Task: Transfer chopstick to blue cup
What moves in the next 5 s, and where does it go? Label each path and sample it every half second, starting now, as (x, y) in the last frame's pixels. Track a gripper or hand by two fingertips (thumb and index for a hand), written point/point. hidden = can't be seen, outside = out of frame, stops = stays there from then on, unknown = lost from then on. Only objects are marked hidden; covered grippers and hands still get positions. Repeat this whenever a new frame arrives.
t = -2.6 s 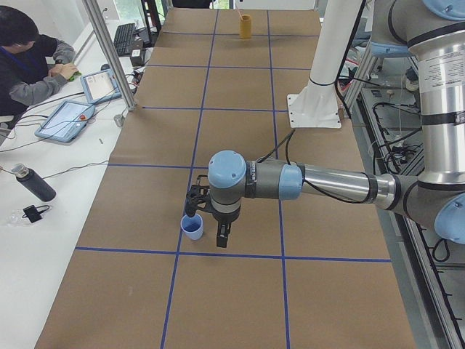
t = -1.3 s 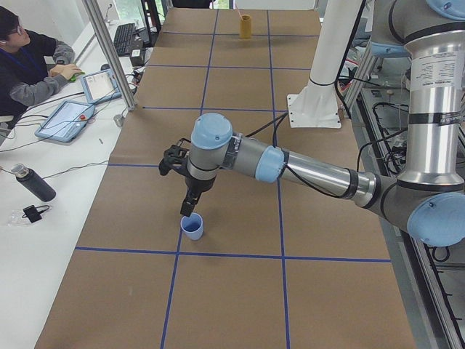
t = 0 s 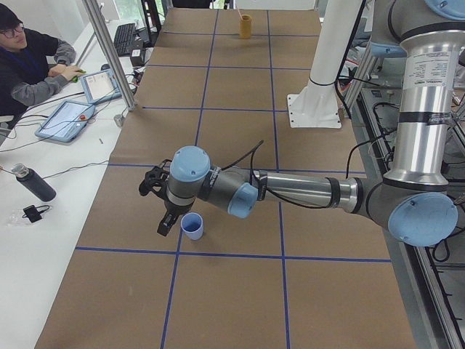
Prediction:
blue cup: (192, 227) (192, 227) (192, 227) (192, 227) (192, 218) (193, 187) (201, 158) (214, 132) (227, 106) (234, 100) hidden
hand on the right: (52, 70)/(49, 75) (52, 69)/(49, 75) (52, 69)/(49, 75) (52, 69)/(49, 75) (52, 69)/(50, 75) (52, 69)/(50, 75) (48, 64)/(45, 67) (40, 54)/(35, 53) (33, 44)/(26, 39) (31, 42)/(23, 35) (31, 40)/(23, 32)
robot's left gripper: (165, 230)/(180, 207) (171, 242)/(183, 220) (178, 242)/(188, 221) (183, 244)/(191, 229) (186, 228)/(187, 227) (185, 195)/(185, 194) (193, 151)/(194, 151) (212, 115)/(212, 114) (227, 103)/(227, 102) (232, 103)/(232, 102) (230, 103)/(231, 92)

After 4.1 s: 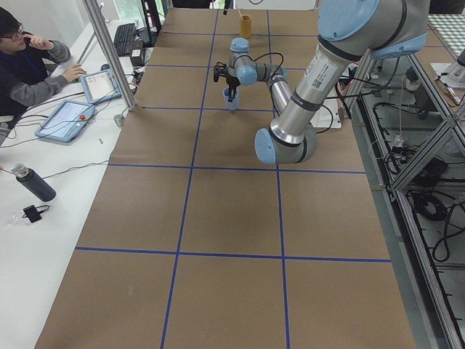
pink chopstick: (242, 20) (242, 20) (242, 20) (242, 20) (242, 20) (242, 20) (242, 20) (242, 19) (242, 16) (240, 9) hidden
hand on the left: (79, 66)/(86, 72) (79, 66)/(86, 72) (79, 66)/(86, 72) (79, 66)/(86, 72) (79, 66)/(86, 72) (78, 66)/(85, 72) (68, 66)/(74, 72) (58, 67)/(62, 71) (51, 67)/(54, 71) stops
hand on the right: (31, 41)/(23, 35) (32, 43)/(23, 36) (31, 38)/(23, 31) (30, 33)/(24, 25) (29, 28)/(24, 19) (30, 26)/(24, 20) (38, 44)/(33, 43) (46, 61)/(41, 66) (52, 74)/(47, 82) stops
robot's left gripper: (230, 102)/(230, 101) (231, 105)/(232, 100) (227, 101)/(229, 88) (200, 116)/(209, 104) (177, 165)/(193, 149) (177, 183)/(194, 165) stops
robot's right gripper: (223, 19)/(224, 14) (223, 19)/(224, 14) (223, 19)/(224, 15) (225, 17)/(226, 12) (232, 10)/(234, 5) (232, 10)/(235, 5) (230, 14)/(233, 10) (232, 15)/(234, 12) (233, 13)/(234, 13) (234, 7)/(235, 6) outside

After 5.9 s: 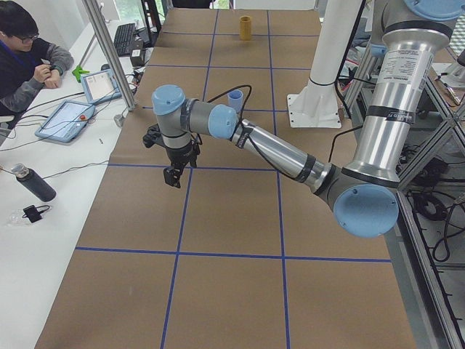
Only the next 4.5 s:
pink chopstick: hidden hidden (233, 55) (234, 67) (234, 77) (234, 83) (232, 88) (230, 91) stops
robot's left gripper: (178, 187)/(193, 169) (180, 223)/(192, 199) (188, 264)/(196, 233) (194, 271)/(200, 240) (199, 275)/(205, 243) (200, 276)/(206, 244) (200, 276)/(206, 244) (201, 276)/(206, 244) (211, 280)/(214, 248) (209, 273)/(211, 242)
robot's right gripper: outside (209, 2)/(210, 1) (217, 34)/(218, 33) (224, 57)/(225, 56) (219, 61)/(220, 60) (220, 67)/(221, 66) (219, 76)/(222, 73) (206, 63)/(214, 56) (193, 32)/(198, 25) (207, 8)/(208, 1)

